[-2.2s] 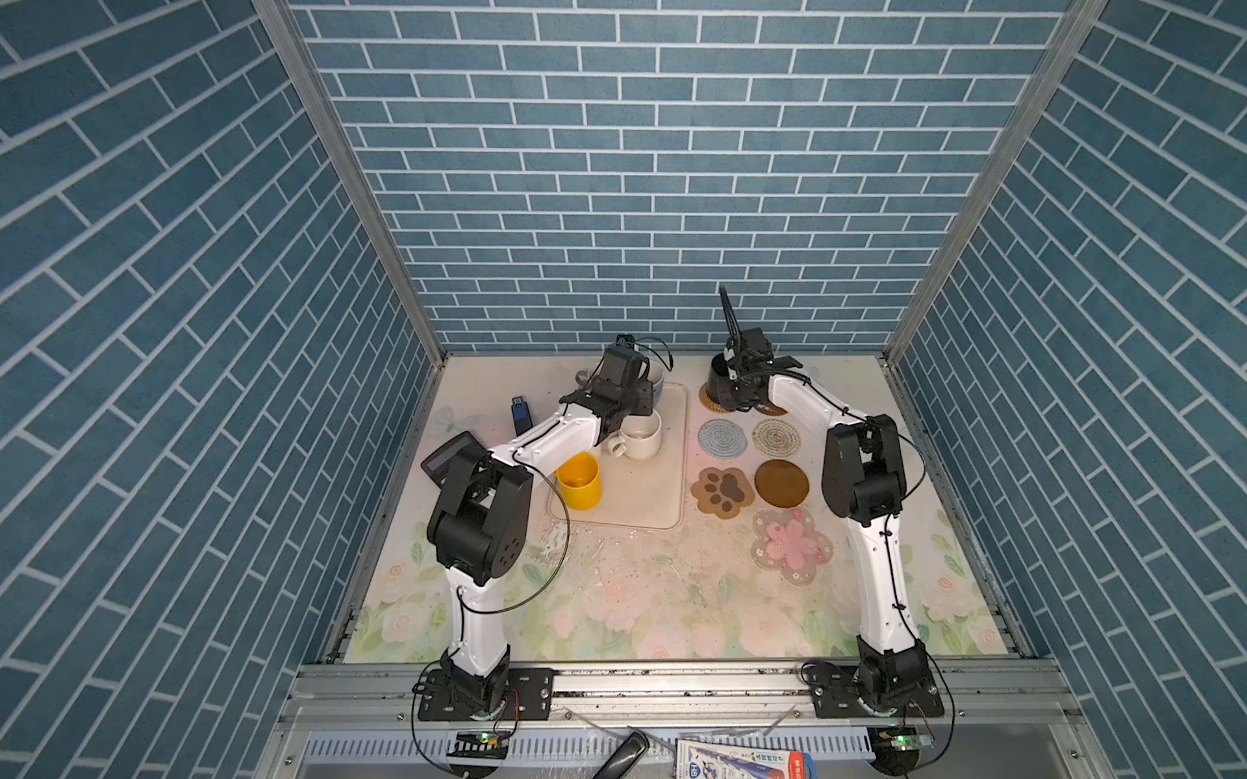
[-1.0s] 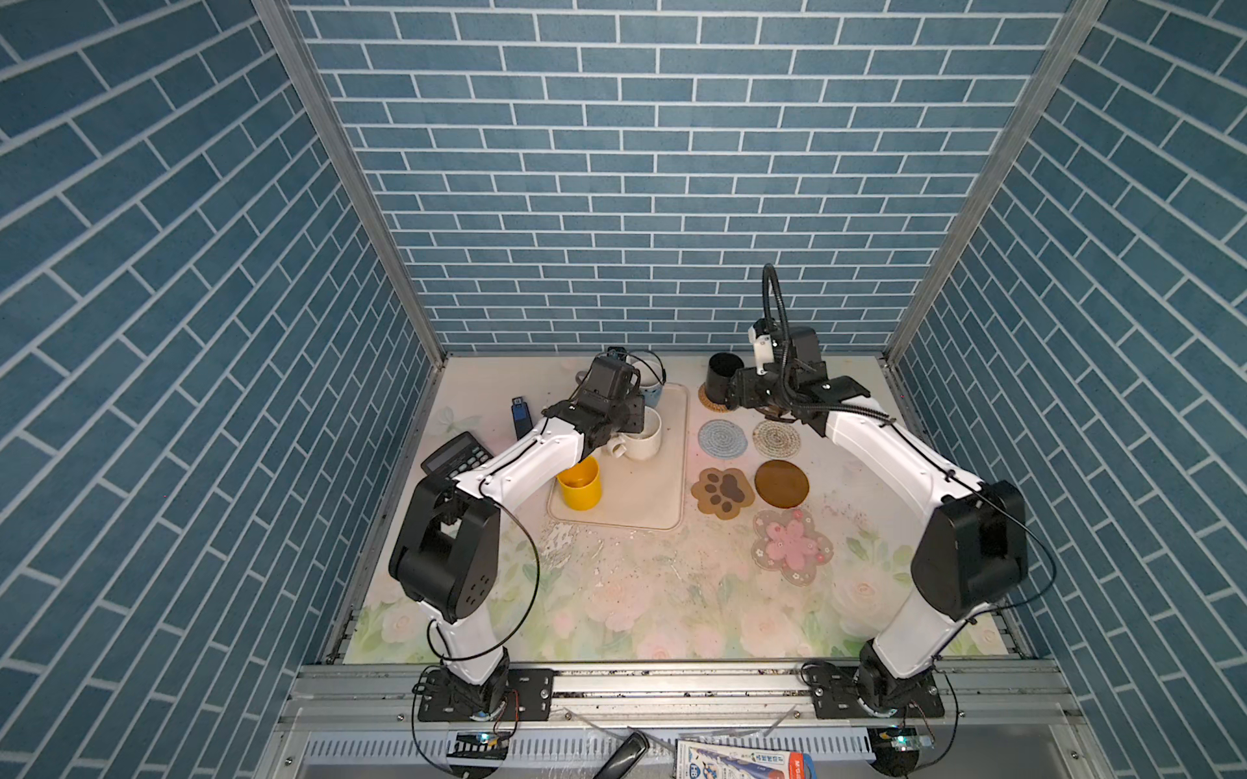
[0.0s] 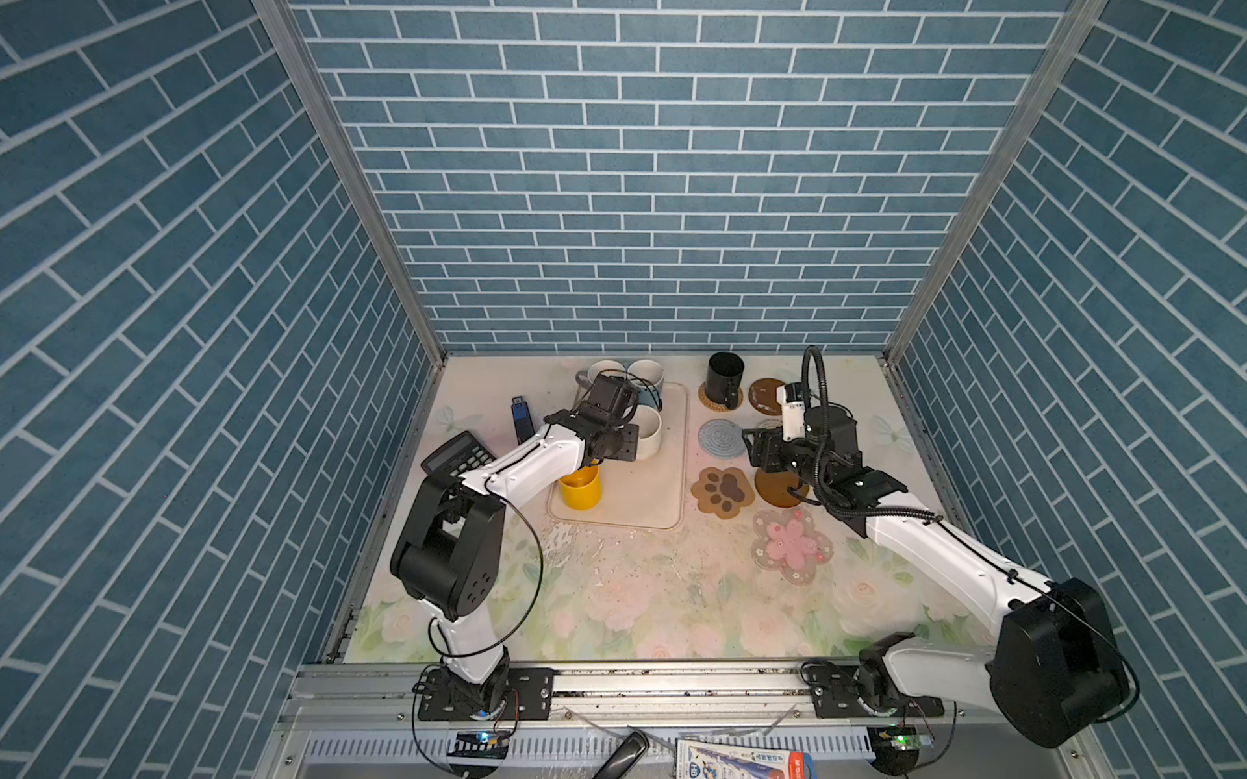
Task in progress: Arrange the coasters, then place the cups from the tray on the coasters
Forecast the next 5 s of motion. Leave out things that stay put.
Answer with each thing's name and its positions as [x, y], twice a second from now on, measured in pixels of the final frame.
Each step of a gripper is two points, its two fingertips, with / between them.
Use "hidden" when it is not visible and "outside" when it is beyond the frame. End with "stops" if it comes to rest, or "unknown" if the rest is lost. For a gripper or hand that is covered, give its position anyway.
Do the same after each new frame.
robot's left gripper: [610, 441]/[633, 443] [615, 436]/[637, 439] [627, 451]/[648, 453] [644, 452]/[669, 454] [622, 444]/[660, 447] [571, 457]/[622, 457] [548, 492]/[600, 489] [539, 495]/[591, 491] stops
robot's right gripper: [743, 433]/[775, 430] [741, 433]/[772, 430] [738, 436]/[769, 434] [735, 443]/[765, 440] [708, 452]/[739, 447] [668, 461]/[700, 452] [646, 464]/[677, 457] [634, 455]/[662, 450] [645, 457]/[654, 455] stops

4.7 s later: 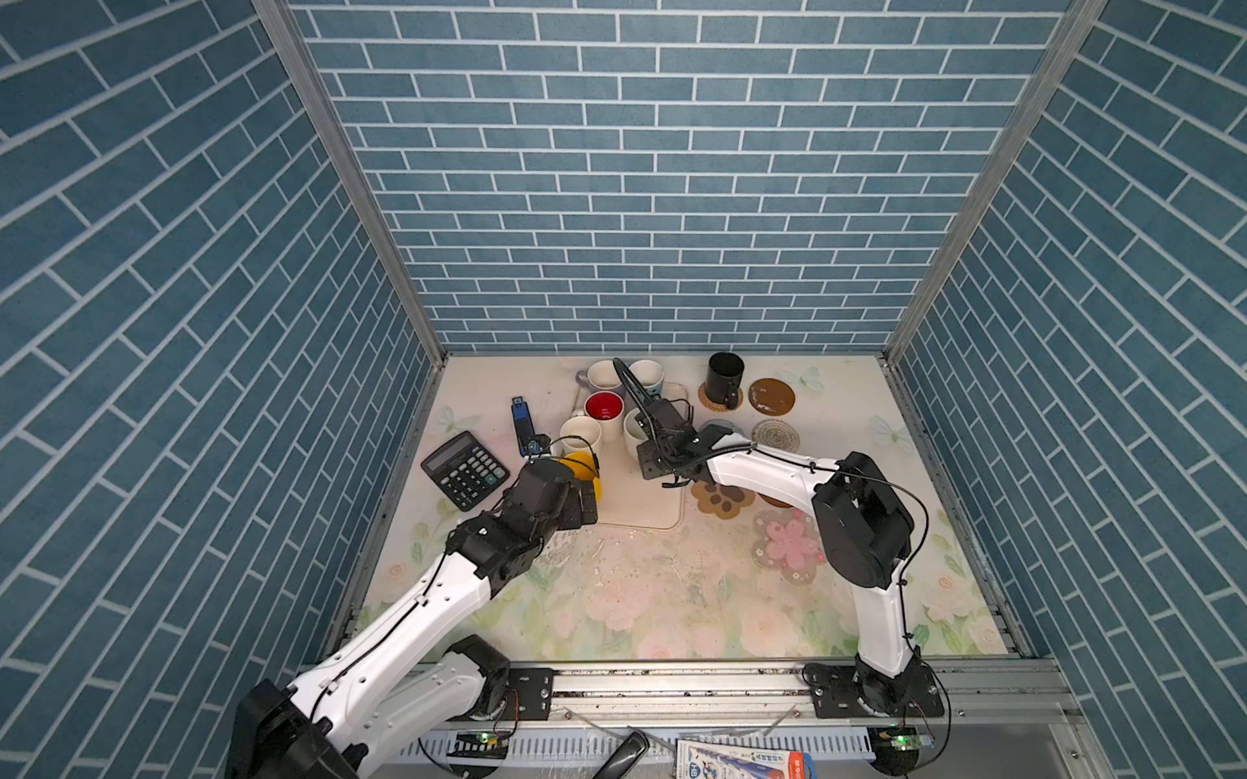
large white mug: [643, 432] [656, 435] [703, 439] [764, 442] [781, 432] [776, 388] stops
robot's left gripper: [538, 493]/[590, 489] [542, 492]/[594, 489] [584, 473]/[635, 475] [631, 455]/[679, 459] [650, 438]/[695, 442] [661, 410]/[704, 415] [666, 404]/[709, 410] [666, 408]/[708, 415] [666, 408]/[708, 414] [664, 409]/[706, 416] [650, 411]/[694, 416]
robot's right gripper: [647, 457]/[655, 455] [655, 454]/[663, 452] [711, 456]/[720, 455] [770, 460]/[779, 461] [786, 445]/[795, 446] [783, 400]/[791, 401] [782, 390]/[790, 390] [779, 386]/[787, 387] [779, 385]/[787, 386] [775, 380]/[789, 380] [782, 368]/[806, 369]

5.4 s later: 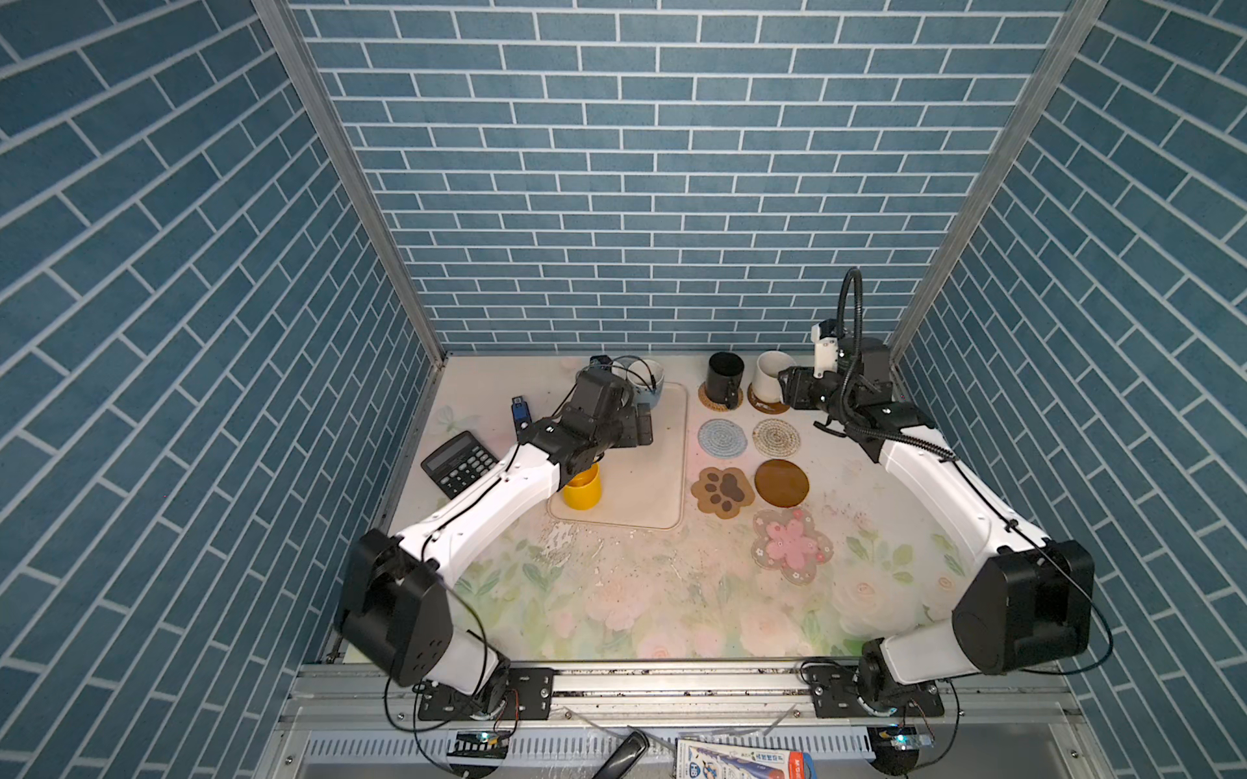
robot's left gripper: [604, 420]/[650, 418] [524, 461]/[575, 451] [503, 486]/[545, 470] [516, 469]/[556, 452] [523, 466]/[557, 451] [530, 474]/[553, 463] [530, 495]/[547, 486] [534, 507]/[554, 499] [535, 502]/[561, 494] [545, 506]/[573, 501] [554, 507]/[574, 503]
robot's right gripper: [778, 376]/[806, 376] [712, 407]/[755, 404] [688, 428]/[729, 422] stops

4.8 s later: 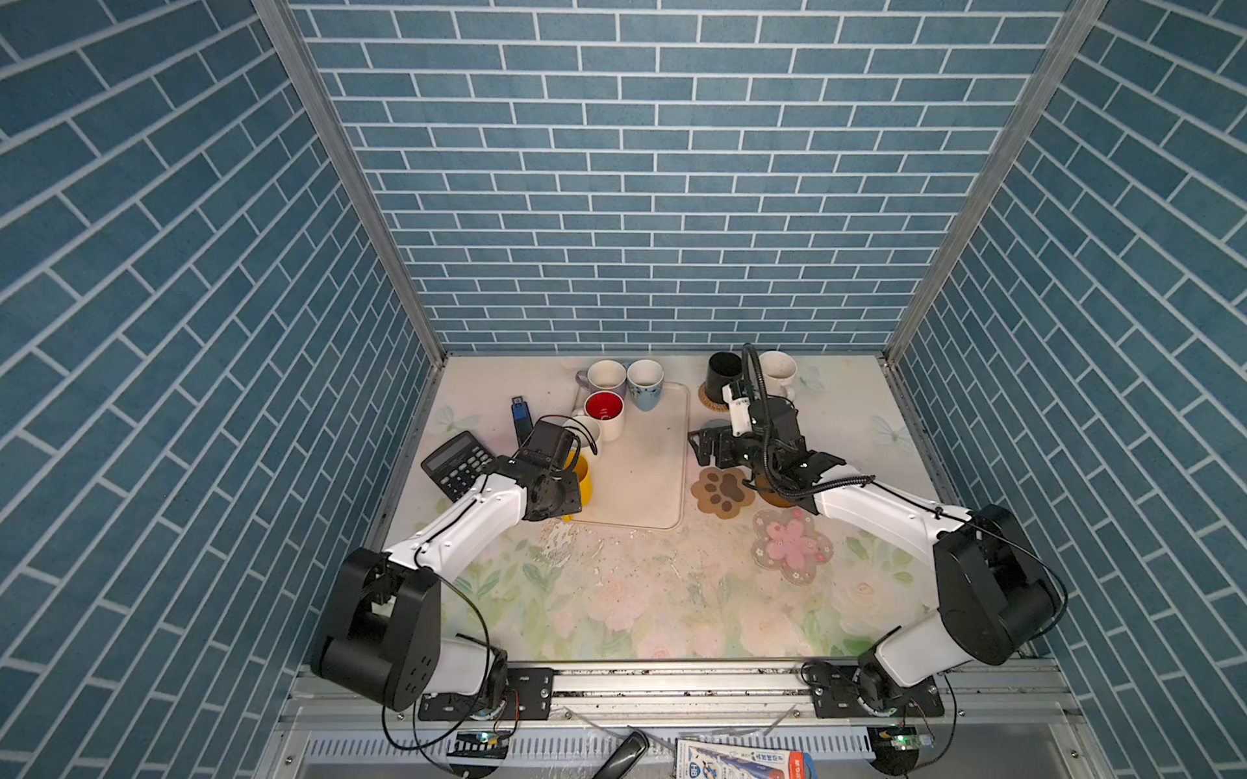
yellow mug: [571, 481] [570, 481] [572, 476] [603, 443] [666, 423] [700, 418] [719, 418] [729, 415] stops
robot's left gripper: [551, 505]/[576, 501] [563, 503]/[570, 502] [564, 499]/[572, 498] [594, 462]/[602, 463] [658, 439]/[665, 442] [697, 434]/[703, 436] [711, 431]/[717, 434] [718, 430]/[724, 433] [720, 429]/[726, 432] [705, 433]/[729, 444] [678, 399]/[724, 415]
robot's right gripper: [689, 436]/[729, 429] [688, 441]/[728, 434] [688, 441]/[728, 434] [711, 444]/[750, 443] [747, 449]/[786, 456] [764, 459]/[805, 471] stops

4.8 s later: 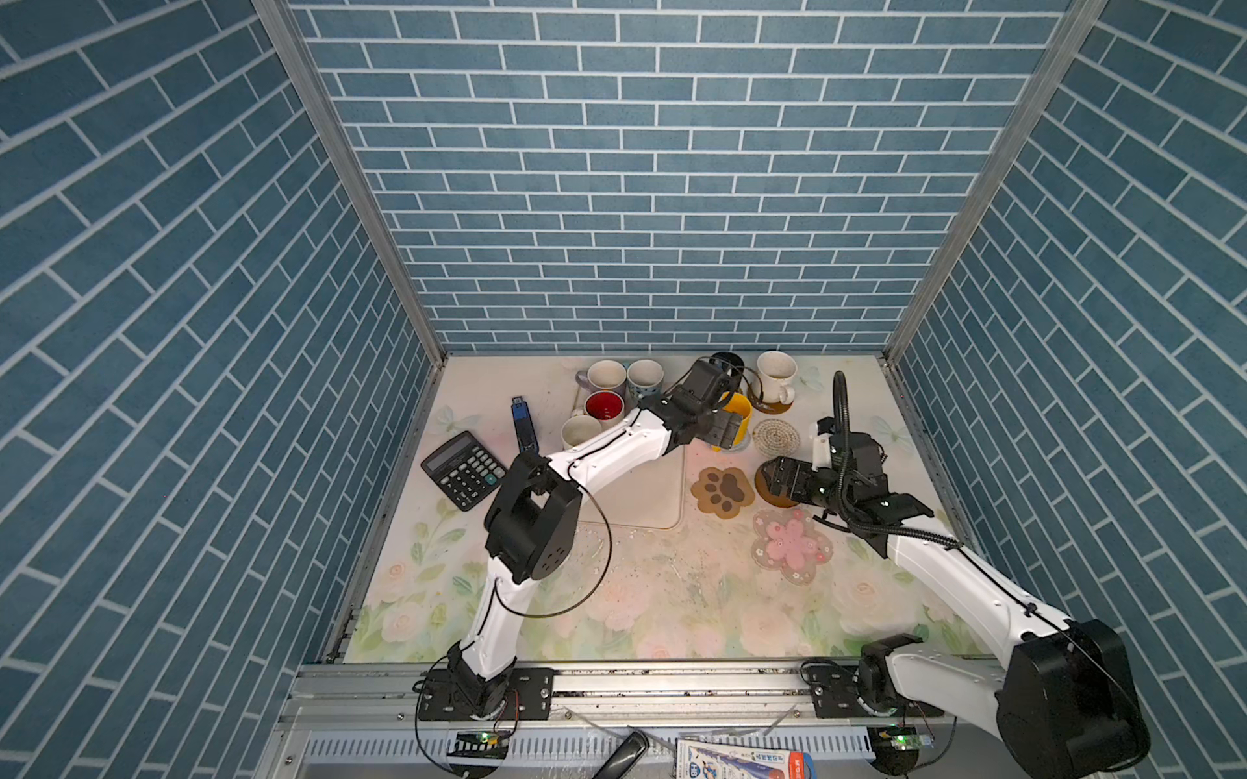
small cream mug: [581, 438] [581, 438] [581, 438] [581, 438] [581, 438] [584, 448] [595, 452] [605, 454] stops
robot's left gripper: [694, 410]/[733, 426] [630, 403]/[673, 407] [588, 390]/[602, 387] [593, 391]/[593, 391] [576, 408]/[576, 408] [570, 426]/[571, 426] [567, 450]/[568, 450] [590, 466]/[591, 466] [576, 445]/[576, 444] [580, 422]/[580, 422] [583, 434]/[583, 434]
robot's right gripper: [764, 468]/[805, 477] [748, 446]/[784, 450] [706, 441]/[742, 441] [703, 435]/[739, 435] [699, 432]/[735, 429] [698, 430]/[734, 428] [698, 431]/[734, 428] [702, 438]/[738, 436] stops

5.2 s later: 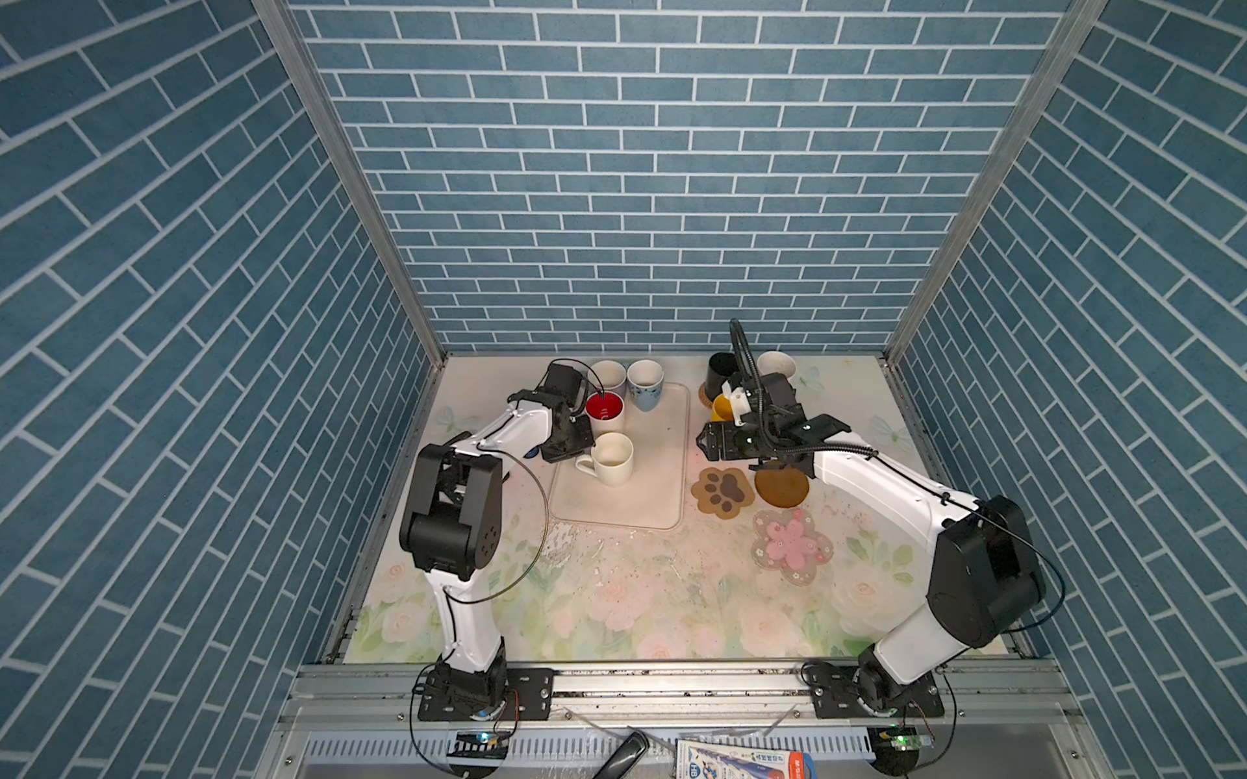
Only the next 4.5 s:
robot's left gripper: [580, 451]/[581, 450] [593, 477]/[594, 477] [586, 477]/[592, 476] [548, 474]/[596, 463] [528, 493]/[580, 481] [512, 512]/[565, 496] [499, 514]/[553, 498] stops
robot's right gripper: [697, 442]/[733, 439] [698, 451]/[733, 448] [700, 455]/[735, 452] [674, 478]/[712, 476] [623, 482]/[665, 481] [602, 488]/[645, 488] [617, 484]/[646, 483] [621, 488]/[637, 484] [627, 485]/[633, 483] [631, 483]/[636, 481]

